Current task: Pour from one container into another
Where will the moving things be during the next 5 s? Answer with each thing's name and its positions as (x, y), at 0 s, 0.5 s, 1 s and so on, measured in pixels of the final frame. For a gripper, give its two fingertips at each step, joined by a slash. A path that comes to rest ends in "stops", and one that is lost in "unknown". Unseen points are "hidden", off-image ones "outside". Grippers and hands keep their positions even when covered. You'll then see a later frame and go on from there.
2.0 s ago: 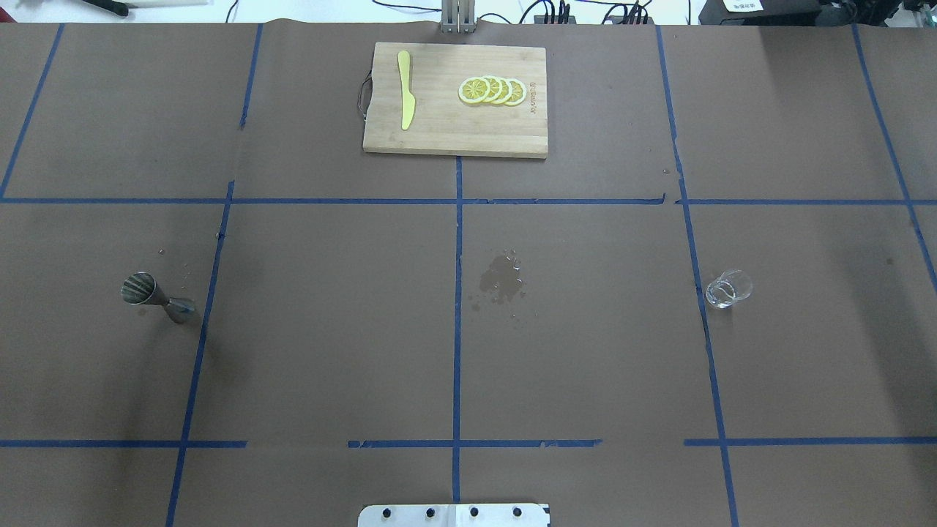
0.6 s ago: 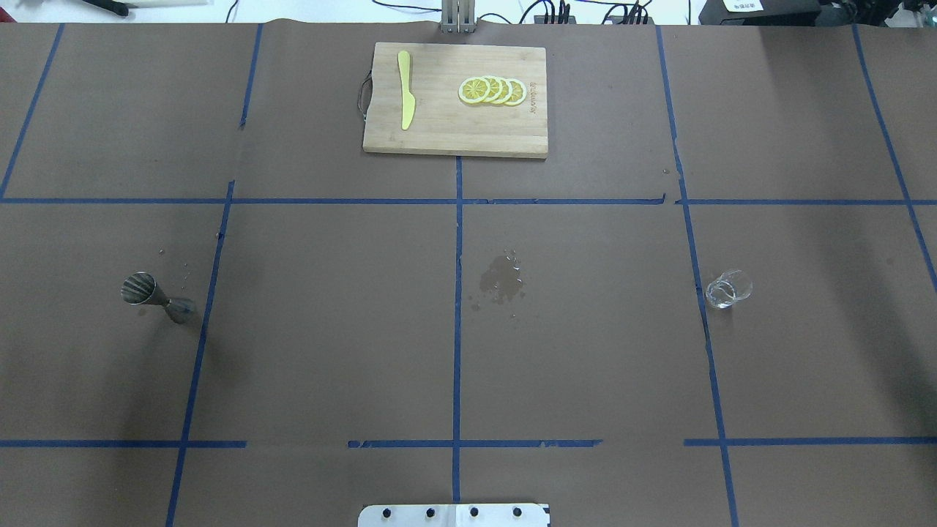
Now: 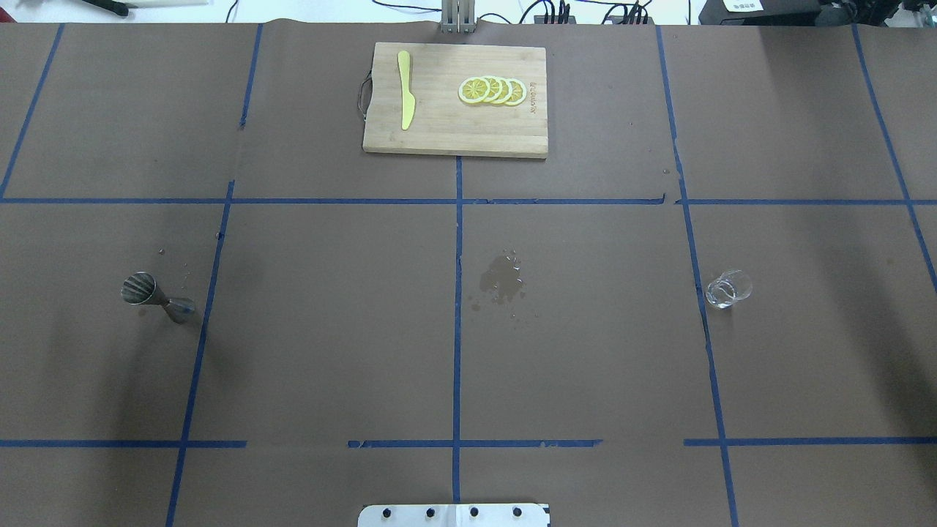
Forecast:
robot's left gripper: outside outside outside outside (6, 169)/(54, 187) (51, 192)/(105, 204) (74, 229)/(134, 238) (93, 263)/(152, 272) (115, 287)/(172, 294) (128, 294)/(183, 300) (132, 295)/(187, 302)

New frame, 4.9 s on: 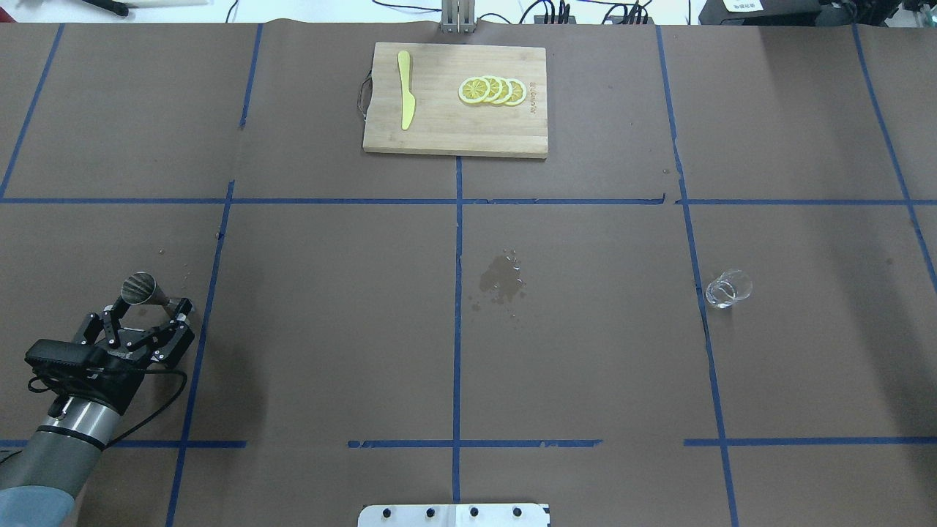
steel double-cone jigger: (158, 297) (157, 296) (153, 292) (152, 288) (167, 282) (216, 272) (289, 261) (363, 250) (419, 239) (446, 228) (451, 223)
robot's left gripper: (131, 295)/(186, 302) (138, 294)/(190, 301) (155, 289)/(170, 291) (155, 287)/(168, 289) (167, 276)/(179, 279) (225, 265)/(236, 270) (288, 255)/(296, 266) (371, 254)/(374, 268) (422, 245)/(424, 260) (454, 234)/(457, 248) (453, 229)/(456, 243)
robot's right gripper: outside outside outside outside outside outside outside outside outside outside (884, 188)/outside

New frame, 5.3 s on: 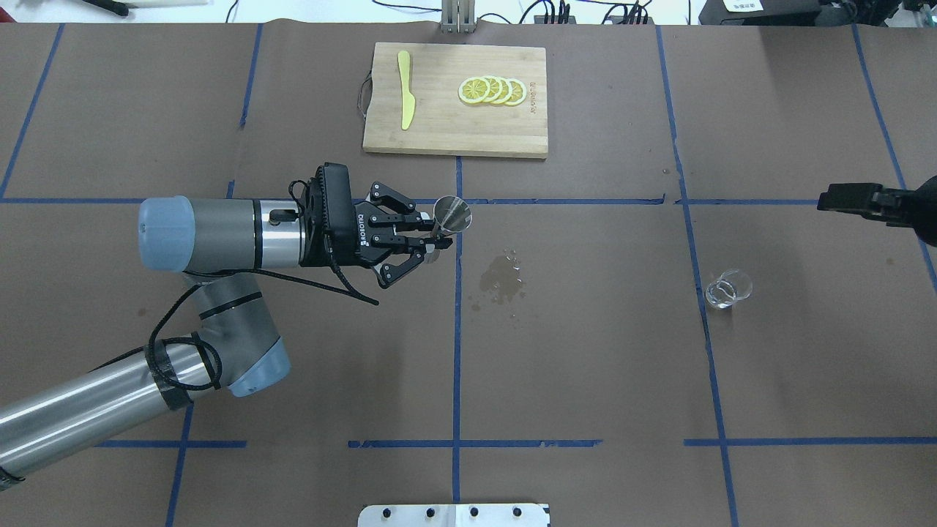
small clear glass cup: (729, 290) (729, 290) (729, 290) (729, 290) (729, 290) (729, 290) (729, 290) (731, 289) (735, 286) (733, 282) (714, 272)
robot's right gripper: (826, 201)/(891, 216) (755, 228)/(818, 242) (732, 249)/(794, 257) (726, 260)/(786, 265) (709, 266)/(767, 270) (702, 273)/(760, 276) (703, 278)/(760, 281) (707, 280)/(760, 282) (716, 276)/(746, 277) (713, 270)/(744, 271) (693, 259)/(725, 259)

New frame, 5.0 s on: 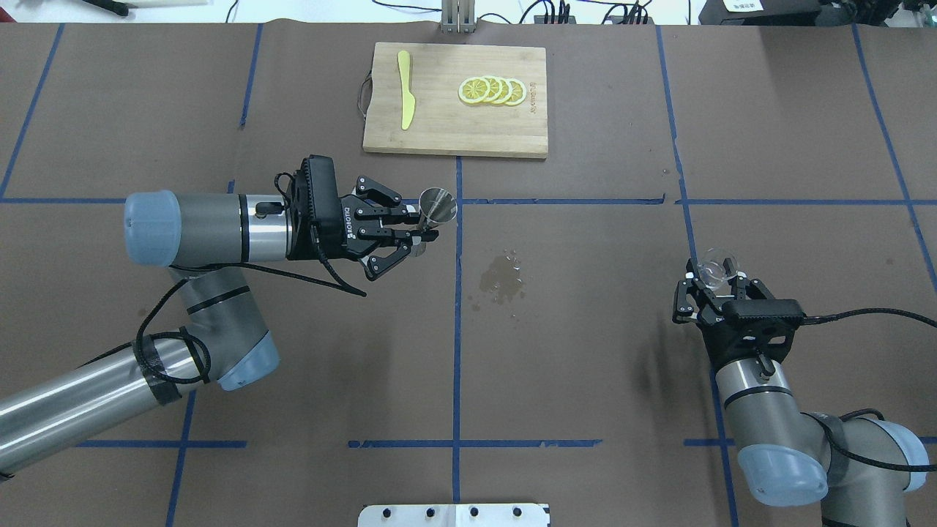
steel double-cone jigger: (433, 214) (446, 215) (468, 216) (474, 219) stops
small clear glass cup: (713, 271) (716, 249) (701, 228) (645, 209) (578, 186) (543, 177) (529, 177) (522, 180) (514, 182) (509, 183) (505, 182)
robot's left gripper: (437, 221)/(440, 235) (446, 224)/(449, 238) (470, 224)/(473, 237) stops
robot's right gripper: (692, 257)/(725, 257) (691, 242)/(724, 238) (682, 217)/(718, 210) (623, 202)/(660, 192) (561, 180)/(598, 167) (530, 172)/(566, 157) (516, 173)/(549, 155) (513, 180)/(542, 159) stops

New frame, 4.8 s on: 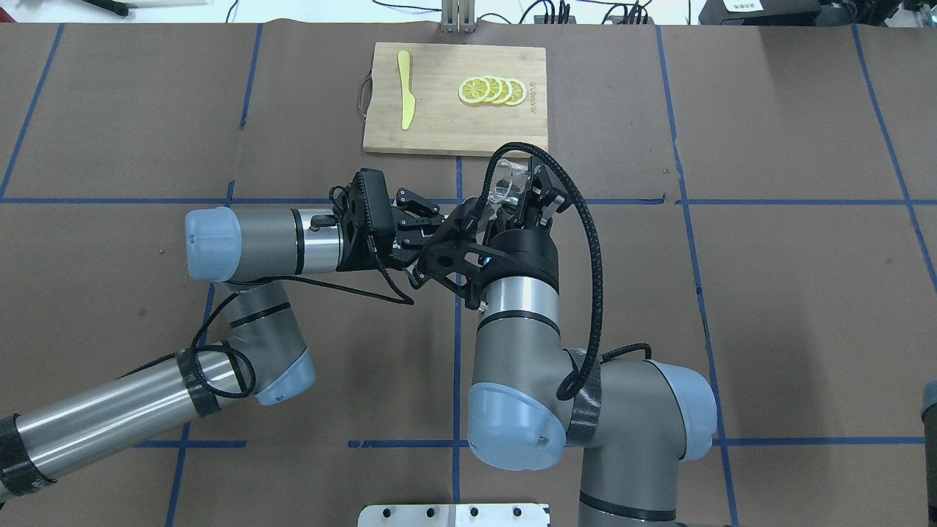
robot's right gripper: (513, 181)/(535, 156) (511, 181)/(532, 155) (505, 181)/(524, 155) (507, 179)/(522, 152) (509, 175)/(521, 147) (512, 173)/(522, 145) (513, 172)/(522, 144) (513, 172)/(522, 143) (512, 171)/(522, 142) (509, 167)/(523, 138) (502, 165)/(525, 139)

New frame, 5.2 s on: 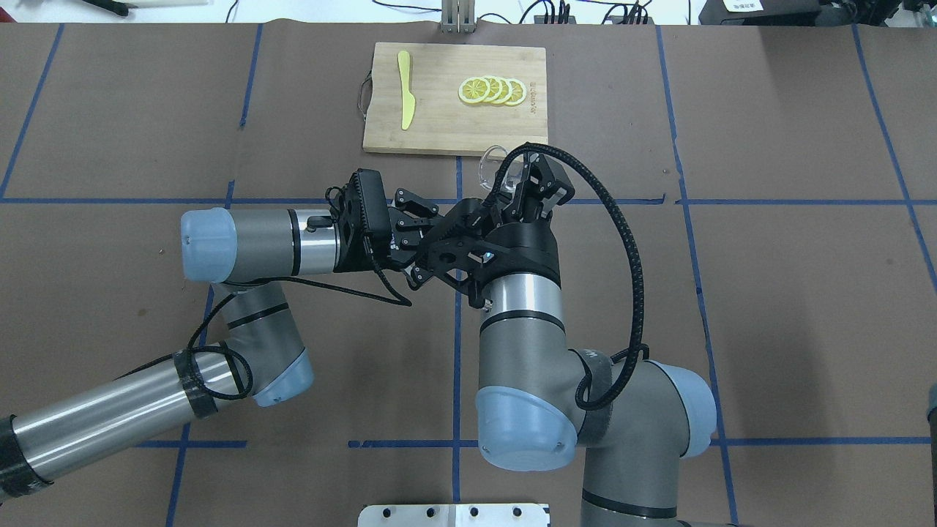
steel double-cone jigger: hidden hidden hidden (342, 222) (262, 250) (195, 268) (185, 279) (194, 304) (169, 299) (132, 282) (126, 281)
small clear glass cup: (498, 168) (507, 160) (515, 155) (521, 151) stops
robot's left gripper: (473, 230)/(476, 244) (464, 229)/(467, 242) (422, 222)/(426, 236) (351, 227)/(354, 240) (276, 266)/(277, 279) (217, 272)/(219, 285) (196, 279)/(198, 290) (221, 308)/(225, 318) (185, 299)/(193, 307) (143, 277)/(155, 284) (135, 275)/(148, 282)
robot's right gripper: (504, 166)/(530, 141) (515, 155)/(544, 132) (523, 150)/(553, 128) stops

